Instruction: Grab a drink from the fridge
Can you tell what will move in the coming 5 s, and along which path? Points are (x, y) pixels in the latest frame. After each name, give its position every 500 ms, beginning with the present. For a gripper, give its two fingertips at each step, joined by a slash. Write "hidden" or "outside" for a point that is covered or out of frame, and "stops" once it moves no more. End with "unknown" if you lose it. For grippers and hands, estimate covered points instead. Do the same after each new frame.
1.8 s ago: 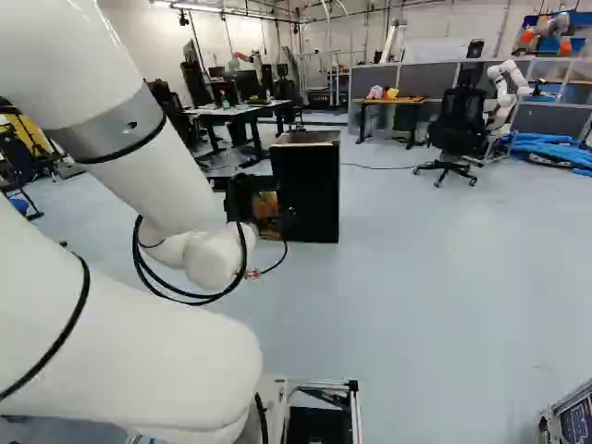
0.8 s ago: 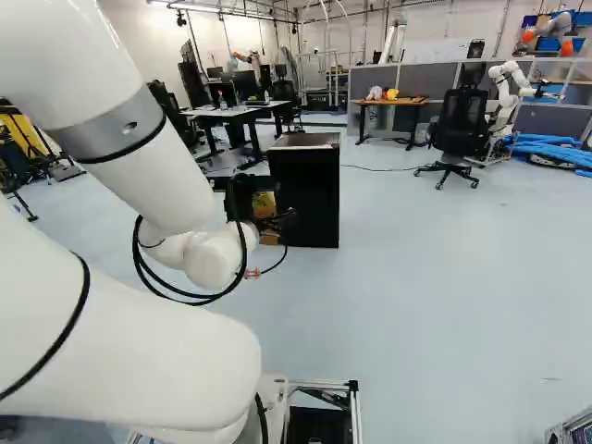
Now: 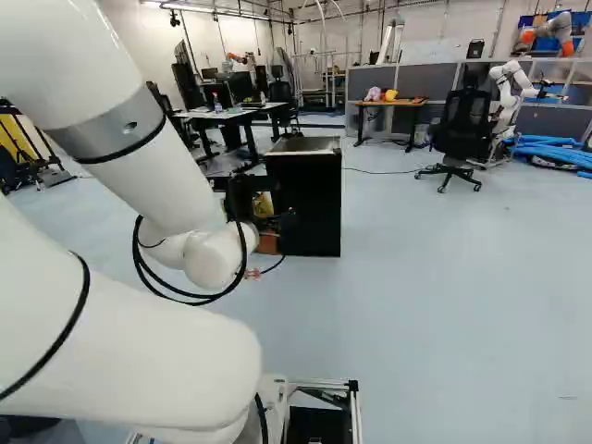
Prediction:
black mini fridge door: (305, 205) (308, 210) (311, 216) (315, 222) (311, 228) (310, 233) (312, 237) (315, 242) (316, 247) (318, 251) (319, 253)

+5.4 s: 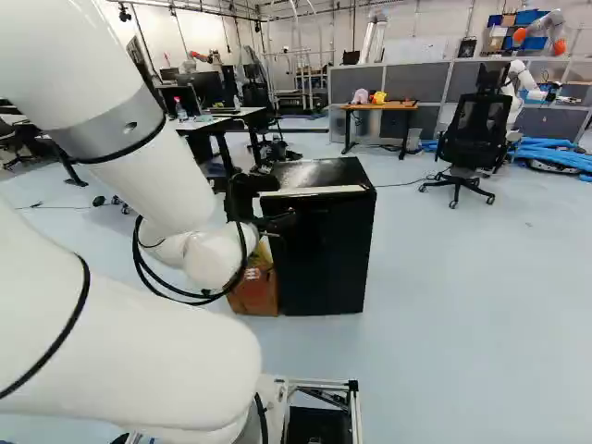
black gripper with orange fingertips: (276, 185)/(295, 212) (275, 185)/(294, 212) (265, 187)/(289, 210) (256, 192)/(285, 214) (245, 198)/(278, 216) (242, 200)/(278, 212) (239, 201)/(278, 209) (242, 203)/(279, 208) (246, 205)/(282, 208) stops

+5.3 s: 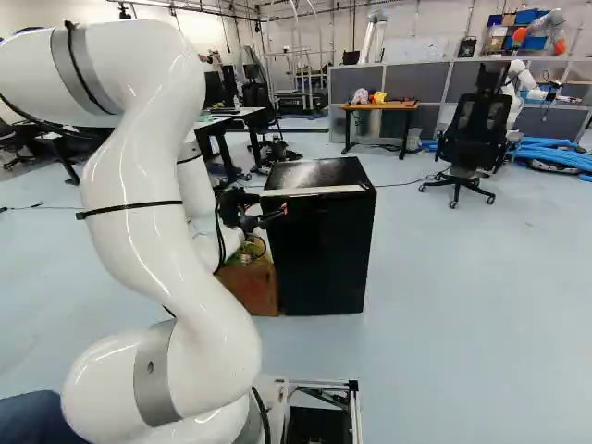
black gripper with orange fingertips: (251, 205)/(286, 205) (251, 204)/(286, 205) (251, 202)/(284, 205) (252, 201)/(283, 206) (253, 200)/(283, 207) (255, 199)/(283, 209) (257, 198)/(283, 210) (259, 198)/(283, 211) stops

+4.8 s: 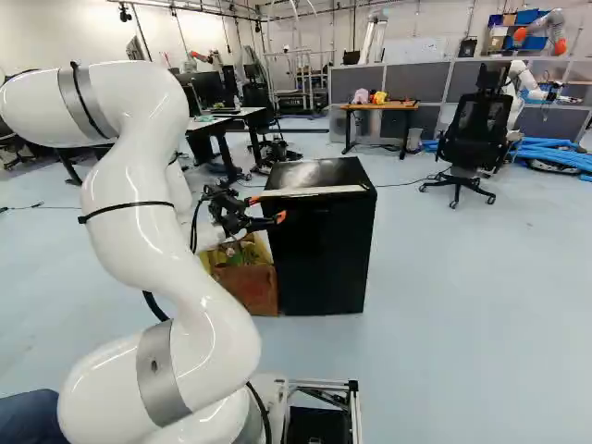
black mini fridge door: (319, 253) (320, 256) (320, 258) (321, 260) (322, 262) (322, 261) (323, 263) (324, 267) (328, 272) (332, 277) (336, 282)
black gripper with orange fingertips: (262, 198)/(285, 214) (265, 200)/(287, 217) (268, 203)/(290, 220) (272, 205)/(292, 224) (275, 206)/(293, 227) (276, 208)/(295, 229) (276, 210)/(295, 232) (277, 218)/(296, 240) (285, 226)/(303, 250) (296, 233)/(311, 260) (308, 241)/(319, 271)

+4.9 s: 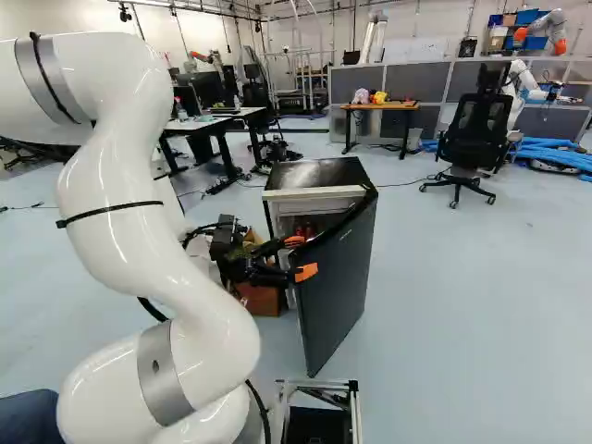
black mini fridge door: (335, 281) (342, 285) (349, 288) (358, 292) (369, 294) (371, 294) (372, 294) (372, 294) (373, 294) (378, 294) (383, 294)
black gripper with orange fingertips: (304, 240)/(317, 268) (323, 246)/(326, 280) (342, 252)/(335, 292) (363, 253)/(347, 297) (383, 250)/(361, 293) (382, 248)/(360, 291) (376, 247)/(357, 290) (375, 248)/(359, 291) (374, 248)/(361, 291) (380, 246)/(365, 287) (386, 243)/(370, 284)

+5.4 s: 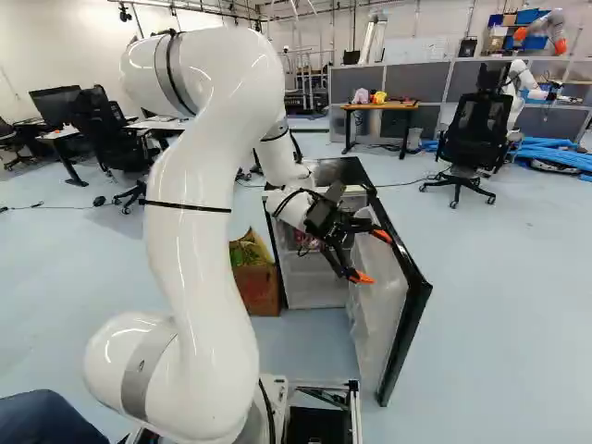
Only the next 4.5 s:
black mini fridge door: (388, 294) (399, 293) (410, 290) (419, 287) (425, 284) stops
black gripper with orange fingertips: (391, 241)/(374, 281) (401, 238)/(382, 278) (413, 236)/(392, 274) (423, 232)/(401, 270) (431, 228)/(410, 265) (425, 221)/(414, 259) (411, 210)/(414, 247) (393, 202)/(409, 235) (377, 196)/(402, 225) (367, 191)/(394, 217)

